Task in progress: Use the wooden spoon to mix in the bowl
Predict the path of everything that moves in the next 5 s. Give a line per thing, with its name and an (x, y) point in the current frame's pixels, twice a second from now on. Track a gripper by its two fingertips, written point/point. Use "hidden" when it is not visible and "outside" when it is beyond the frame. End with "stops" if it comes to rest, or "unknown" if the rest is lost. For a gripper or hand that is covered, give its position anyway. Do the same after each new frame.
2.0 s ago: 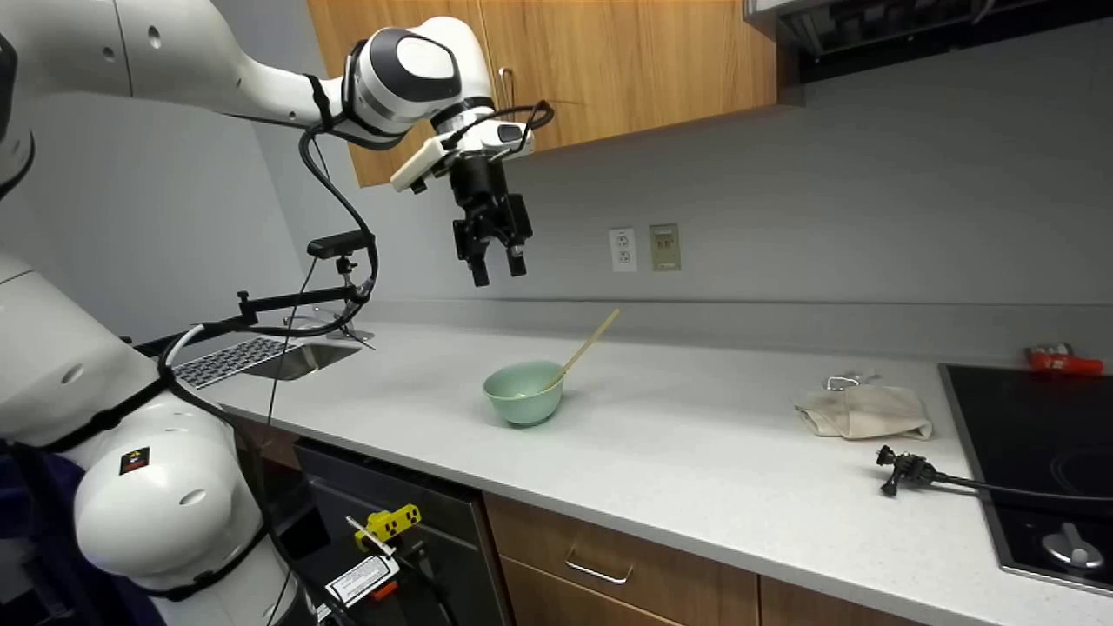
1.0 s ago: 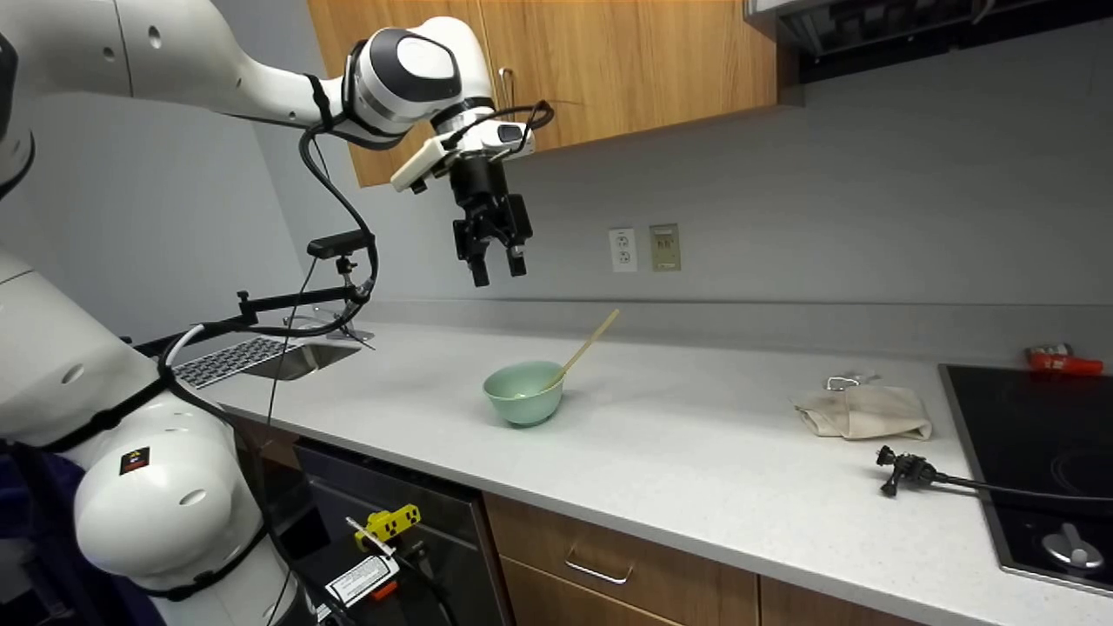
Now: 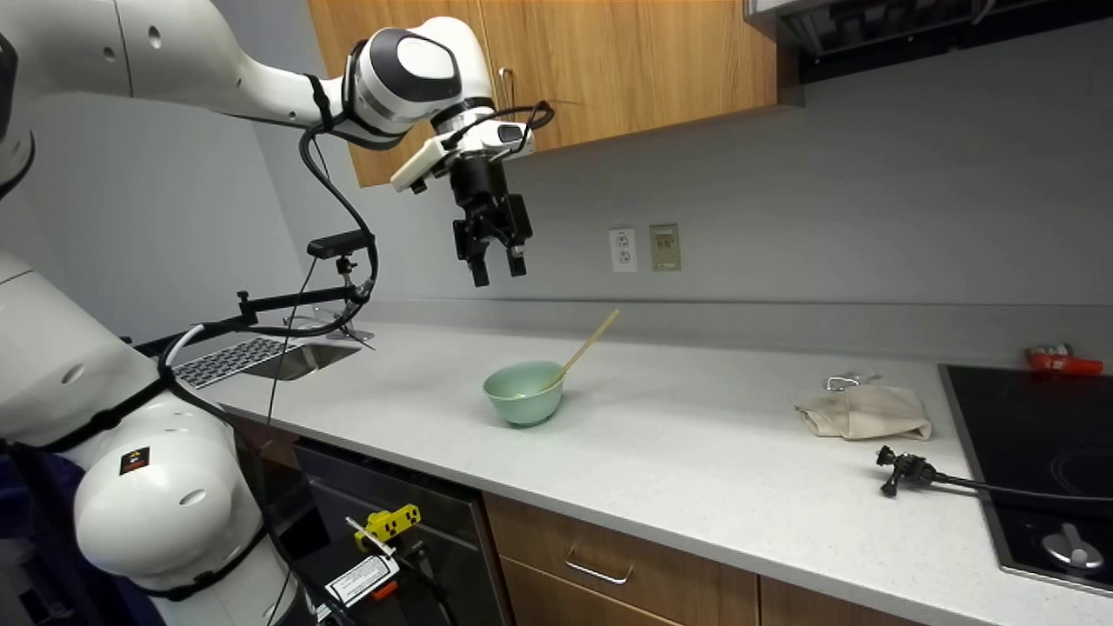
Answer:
gripper: (520, 275)/(486, 285) (520, 275)/(486, 285) (520, 275)/(486, 285) (520, 275)/(486, 285) (519, 277)/(485, 286) (528, 318)/(499, 322) (530, 321)/(501, 323) (555, 308)/(537, 304) (556, 305)/(541, 299) (585, 318)/(578, 305) (606, 328)/(600, 313)

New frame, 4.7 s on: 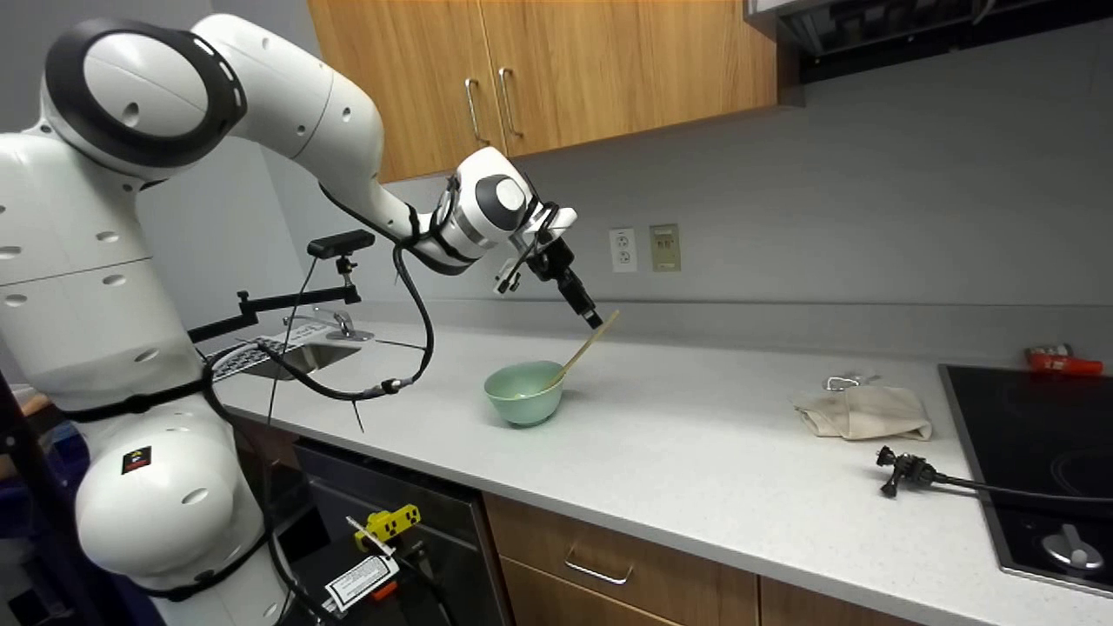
gripper: (598, 324)/(592, 309) (606, 329)/(600, 314) (616, 330)/(610, 314) (618, 323)/(614, 311) (627, 322)/(626, 319) (629, 321)/(629, 319) (629, 318)/(629, 317) (623, 318)/(622, 316) (619, 327)/(618, 325) (611, 339)/(611, 337) (626, 326)/(626, 324)

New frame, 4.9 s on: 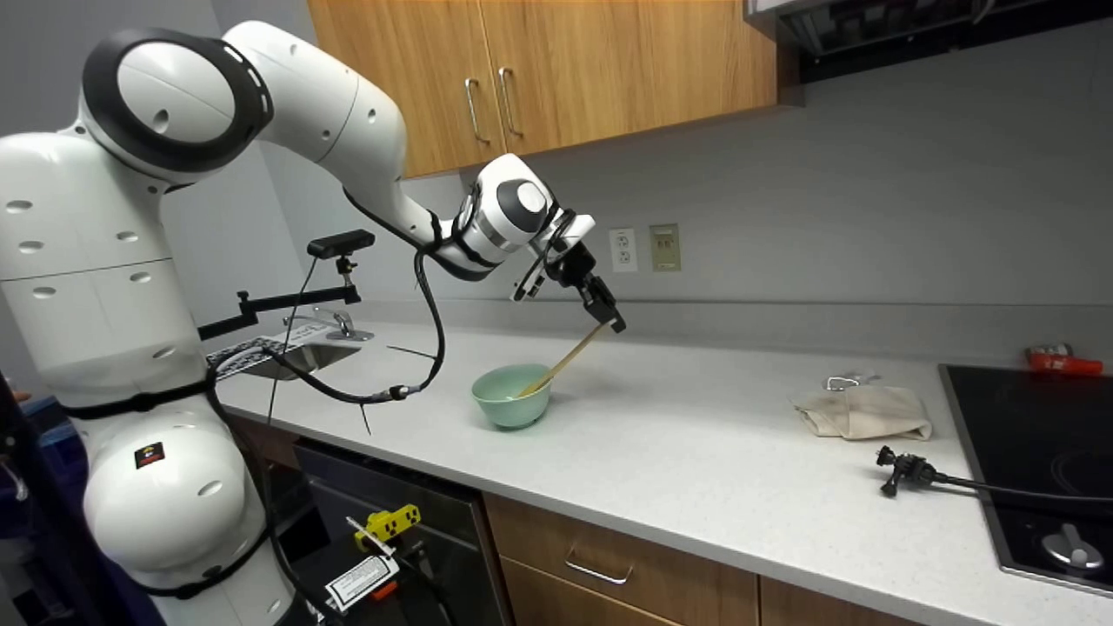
gripper: (622, 330)/(622, 328) (620, 329)/(620, 327) (619, 330)/(619, 329) (621, 329)/(621, 328) (617, 330)/(617, 328) (630, 315)/(630, 314) (611, 323)/(611, 322) (615, 312)/(615, 310) (623, 302)/(623, 301) (615, 310)/(614, 309) (609, 318)/(609, 317)

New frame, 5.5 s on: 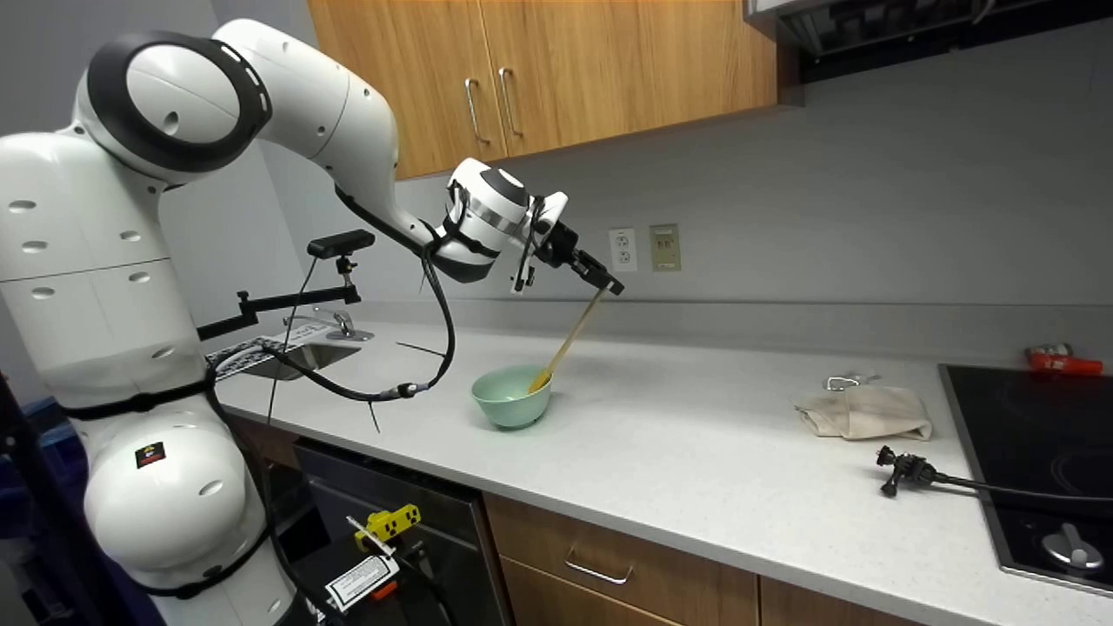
wooden spoon: (569, 339) (567, 342) (552, 350) (551, 348) (560, 342) (554, 346) (546, 348) (548, 345) (548, 346) (546, 347) (554, 343)
gripper: (621, 290)/(620, 289) (618, 290)/(618, 289) (607, 306)/(606, 305) (596, 311)/(595, 310) (622, 287)/(621, 286) (620, 290)/(619, 289) (587, 309)/(586, 307) (599, 293)/(598, 292) (585, 307)/(585, 305) (596, 301)/(595, 300) (597, 297)/(596, 296)

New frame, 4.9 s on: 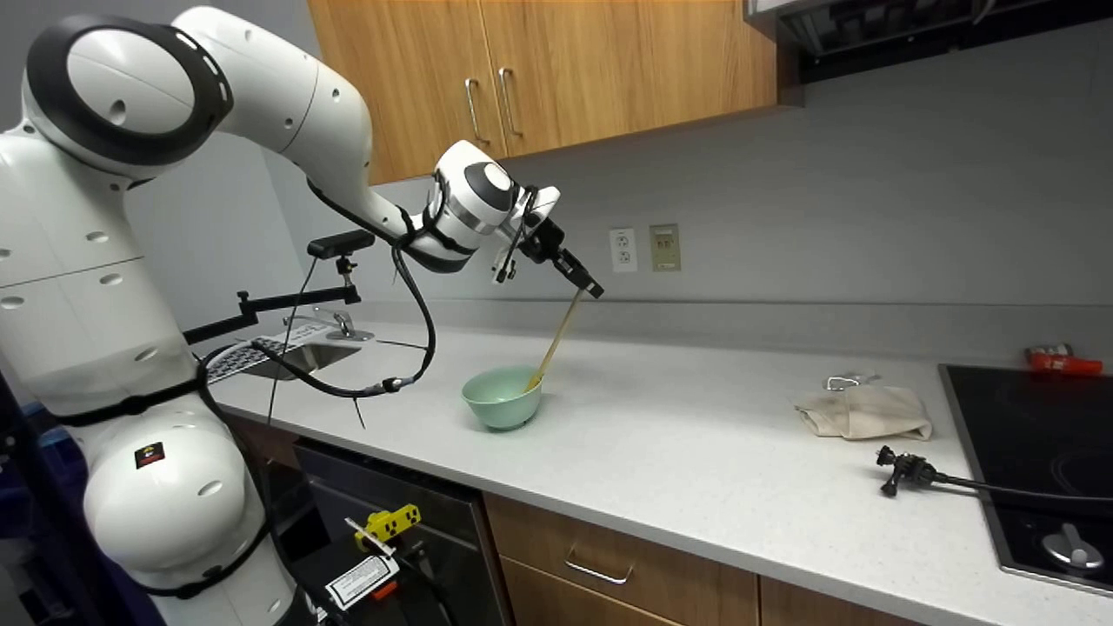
wooden spoon: (555, 343) (554, 345) (555, 344) (550, 346) (546, 349) (545, 360) stops
gripper: (600, 294)/(599, 292) (587, 307)/(587, 306) (602, 296)/(601, 294) (599, 297)/(599, 295) (589, 305)/(589, 303) (587, 311)/(587, 308) (586, 317)/(584, 301) (573, 309)/(569, 294) (550, 276)/(539, 266) (535, 250)/(519, 240) (529, 249)/(513, 239)

